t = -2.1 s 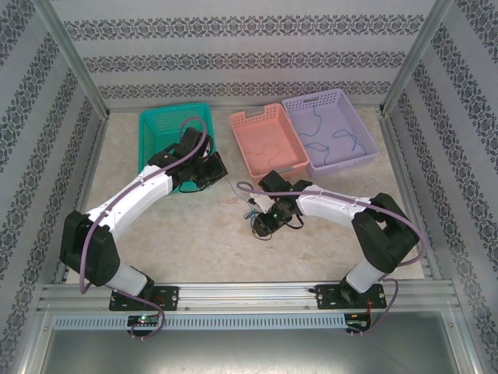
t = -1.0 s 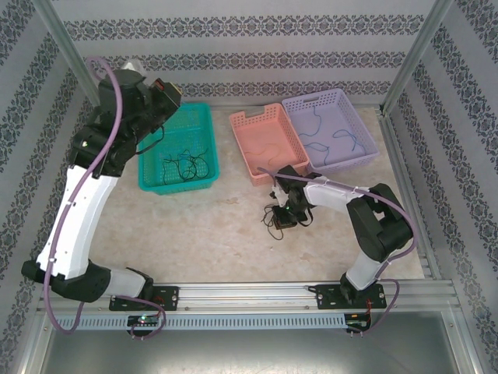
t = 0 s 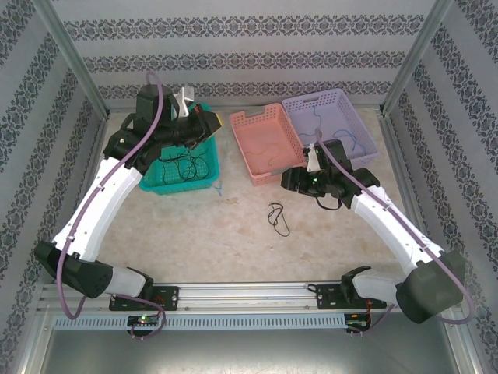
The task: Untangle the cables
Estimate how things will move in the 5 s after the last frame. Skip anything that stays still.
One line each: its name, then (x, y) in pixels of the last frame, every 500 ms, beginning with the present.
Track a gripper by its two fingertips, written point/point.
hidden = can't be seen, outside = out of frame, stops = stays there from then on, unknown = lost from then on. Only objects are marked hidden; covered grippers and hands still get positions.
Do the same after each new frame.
thin blue cable: (218, 173) (230, 192) (216, 220) (207, 236) (205, 241) (204, 242) (213, 220) (236, 165) (249, 154) (251, 146) (244, 146)
robot's left gripper: (222, 124)/(222, 124) (233, 149)/(233, 148) (192, 202)/(192, 202) (173, 216)/(173, 216) (173, 222)/(173, 222) (173, 223)/(173, 223) (172, 194)/(172, 194) (219, 89)/(219, 88) (256, 93)/(256, 93) (264, 83)/(265, 83) (270, 77)/(270, 76)
robot's right gripper: (283, 182)/(294, 186) (270, 189)/(276, 197) (262, 214)/(267, 219) (239, 236)/(244, 242) (229, 240)/(233, 245) (227, 243)/(230, 247) (239, 226)/(239, 227) (246, 211)/(247, 211) (243, 213)/(244, 212) (257, 213)/(265, 208) (288, 133)/(304, 131)

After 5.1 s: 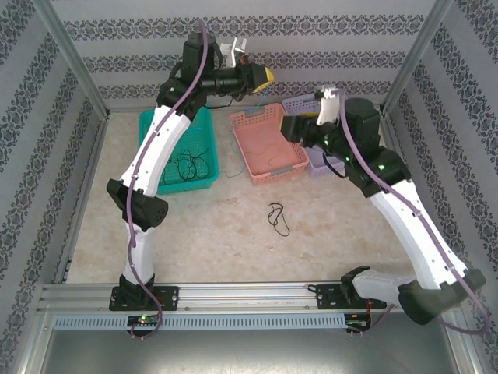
thin blue cable: (243, 146) (256, 140) (274, 136) (305, 128) (333, 127) (332, 135) (321, 136) stops
robot's left gripper: (272, 79)/(272, 78) (285, 87)/(286, 87) (286, 89)/(286, 89) (248, 87)/(271, 73) (240, 134)/(262, 125) (236, 147)/(256, 140) (234, 155)/(254, 147) (228, 191)/(241, 185) (229, 206)/(236, 203) stops
robot's right gripper: (283, 119)/(300, 118) (268, 106)/(284, 106) (273, 106)/(274, 106) (324, 94)/(325, 94) (354, 92)/(355, 92) (354, 102)/(355, 102) (330, 107)/(338, 113) (312, 140)/(321, 144) (268, 219)/(278, 221) (266, 215)/(273, 218) (270, 213)/(271, 213)

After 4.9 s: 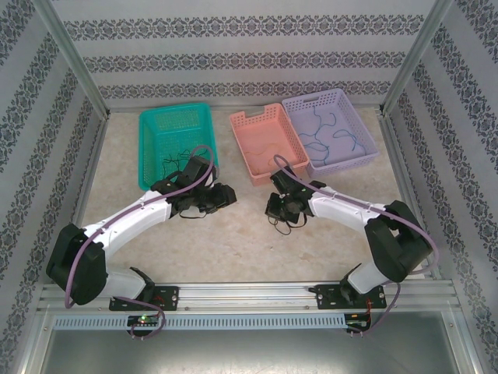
thin black cable: (278, 218) (266, 208) (263, 206) (261, 206) (261, 204) (250, 185) (234, 162) (221, 150) (211, 150) (205, 153) (189, 136)
robot's left gripper: (228, 204)/(235, 200) (234, 191)/(244, 185) (246, 198)/(254, 196) (248, 203)/(254, 203) (254, 196)/(254, 196) (234, 148)/(235, 148) (197, 100)/(198, 99) (169, 75)/(169, 74) (151, 75)/(151, 75) (145, 75)/(146, 74) (157, 89)/(157, 89)
robot's right gripper: (271, 214)/(272, 215) (263, 208)/(263, 208) (263, 205)/(263, 205) (262, 208)/(263, 208) (263, 210)/(263, 210) (259, 228)/(259, 227) (271, 232)/(272, 231) (280, 224)/(281, 224) (277, 223)/(277, 223) (263, 222)/(264, 222) (210, 194)/(211, 194)

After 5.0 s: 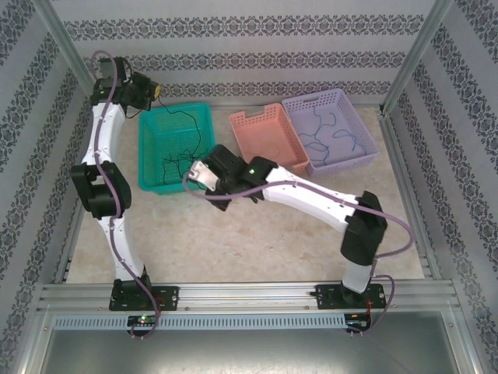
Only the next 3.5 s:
thin black cable: (189, 136) (184, 142) (179, 148) (179, 148) (179, 148) (181, 145) (186, 137) (187, 136)
teal plastic basket: (178, 148) (178, 148) (178, 148) (178, 148) (178, 148) (181, 143) (186, 135) (188, 133)
bundle of black cables: (185, 167) (185, 167) (185, 167) (185, 167) (185, 167) (188, 162) (191, 154) (191, 152)
robot's left gripper: (157, 89)/(157, 88) (162, 105)/(162, 105) (155, 107)/(163, 86) (138, 122)/(154, 98) (126, 190)/(149, 169) (116, 205)/(144, 195) (139, 184)/(165, 181) (141, 177)/(167, 175)
robot's right gripper: (211, 195)/(211, 194) (198, 177)/(198, 177) (198, 166)/(208, 162) (260, 143)/(276, 143) (326, 169)/(354, 182) (342, 182)/(370, 190) (328, 169)/(355, 172) (327, 166)/(354, 169)

